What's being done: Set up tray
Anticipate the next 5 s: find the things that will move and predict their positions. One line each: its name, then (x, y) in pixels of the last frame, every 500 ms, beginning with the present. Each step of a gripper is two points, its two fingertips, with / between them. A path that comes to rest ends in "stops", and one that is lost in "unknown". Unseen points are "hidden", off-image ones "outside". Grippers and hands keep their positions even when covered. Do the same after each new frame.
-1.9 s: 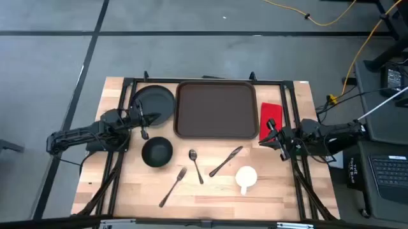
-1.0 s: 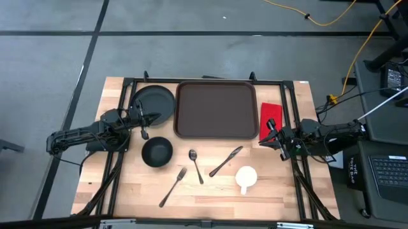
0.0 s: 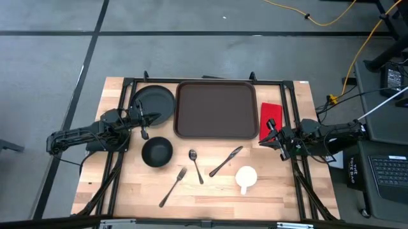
robot's left gripper: (161, 115)/(161, 115) (161, 115)/(161, 115) (161, 115)/(161, 115) (161, 115)/(161, 115) (161, 115)/(161, 115) (161, 115)/(161, 115) (161, 114)/(161, 115) (161, 119)/(161, 120) (164, 127)/(164, 127) (167, 125)/(167, 125) (176, 125)/(176, 125)
robot's right gripper: (260, 145)/(259, 143) (260, 145)/(259, 143) (260, 145)/(259, 143) (260, 145)/(259, 143) (260, 145)/(259, 143) (260, 144)/(259, 143) (259, 141)/(258, 139) (263, 129)/(263, 129) (253, 126)/(253, 125) (245, 125)/(245, 125) (234, 132)/(234, 132)

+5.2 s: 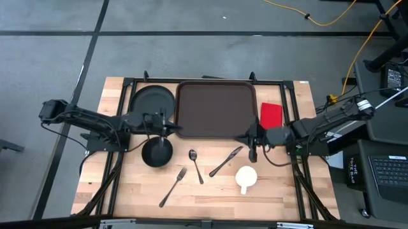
robot's left gripper: (184, 129)/(184, 129) (193, 133)/(193, 133) (202, 142)/(202, 143) (202, 143)/(202, 144) (202, 143)/(202, 144) (202, 143)/(202, 144) (202, 143)/(202, 144) (202, 145)/(202, 146) (200, 152)/(200, 152) stops
robot's right gripper: (234, 141)/(234, 140) (244, 154)/(244, 153) (251, 163)/(251, 163) (257, 174)/(257, 174) (253, 169)/(253, 169) (249, 164)/(249, 160) (248, 170)/(249, 162) (248, 174)/(249, 166) (247, 172)/(248, 164) (249, 171)/(250, 164) (248, 168)/(248, 164)

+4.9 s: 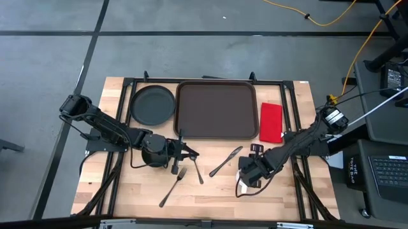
white mug: (246, 177) (245, 168) (240, 146) (239, 120) (237, 109) (235, 108) (233, 107) (231, 105) stops
robot's left gripper: (199, 154)/(199, 155) (200, 152)/(200, 153) (200, 140)/(200, 141) (205, 128)/(206, 131) (221, 115)/(223, 122) (227, 114)/(229, 122) (226, 113)/(229, 120) (224, 109)/(227, 116) (223, 107)/(226, 113) (223, 108)/(225, 111) (223, 108)/(224, 110)
robot's right gripper: (248, 170)/(249, 164) (247, 162)/(247, 161) (247, 136)/(247, 136) (247, 113)/(247, 113) (245, 104)/(245, 104) (244, 104)/(245, 104) (241, 101)/(241, 101) stops

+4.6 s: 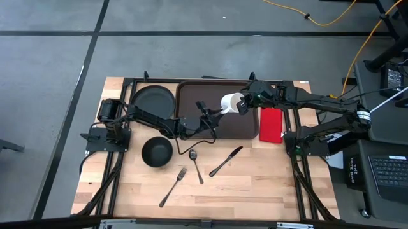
white mug: (231, 103) (232, 102) (232, 102) (232, 101) (232, 101) (228, 96) (209, 98) (192, 103) (193, 102) (196, 101) (200, 99)
robot's left gripper: (223, 109)/(225, 111) (223, 108)/(224, 110) (222, 107)/(223, 109) (222, 106)/(223, 108) (221, 106)/(222, 108) (218, 99)/(219, 101) (199, 95)/(199, 97) (191, 93)/(191, 95) (193, 91)/(194, 93) (194, 90)/(194, 92) (198, 88)/(198, 90)
robot's right gripper: (240, 99)/(241, 99) (239, 100)/(240, 99) (237, 101)/(241, 97) (245, 96)/(251, 90) (247, 102)/(252, 96) (244, 117)/(247, 110) (241, 127)/(244, 118) (235, 131)/(238, 122) stops

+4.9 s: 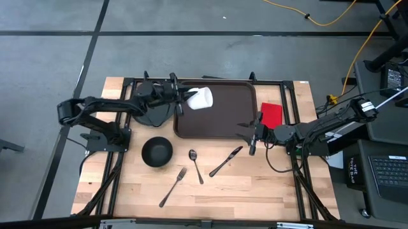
white mug: (200, 98) (202, 104) (205, 110) (206, 111) (206, 111) (206, 111) (210, 111) (216, 112) (218, 114) stops
robot's left gripper: (197, 89)/(198, 90) (200, 92)/(200, 94) (202, 102)/(202, 104) (202, 104)/(201, 106) (200, 103)/(200, 105) (201, 103)/(201, 105) (203, 105)/(203, 107) (208, 108)/(207, 111) (212, 111)/(212, 114) (208, 111)/(208, 114) (208, 111)/(208, 114)
robot's right gripper: (234, 134)/(237, 125) (234, 127)/(237, 118) (226, 112)/(229, 105) (217, 107)/(219, 102) (216, 107)/(218, 103) (217, 105)/(217, 105) (220, 103)/(220, 103) (226, 105)/(226, 105) stops

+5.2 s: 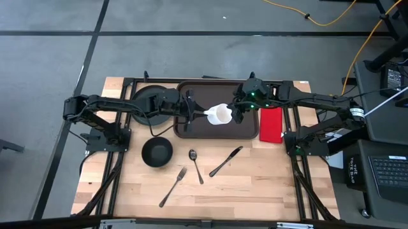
white mug: (219, 114) (219, 113) (217, 107) (211, 95) (206, 90) (203, 87) (199, 86) (192, 88) stops
robot's left gripper: (208, 112)/(208, 113) (208, 112)/(207, 114) (205, 103)/(205, 104) (198, 94)/(198, 95) (194, 90)/(194, 91) (195, 87)/(195, 88) (189, 89)/(189, 90) (183, 88)/(183, 89) stops
robot's right gripper: (227, 108)/(227, 108) (225, 107)/(226, 105) (233, 102)/(234, 99) (227, 118)/(228, 115) (231, 119)/(232, 116) (232, 120)/(233, 117) (232, 120)/(233, 117) (232, 118)/(233, 115) (232, 117)/(234, 114) stops

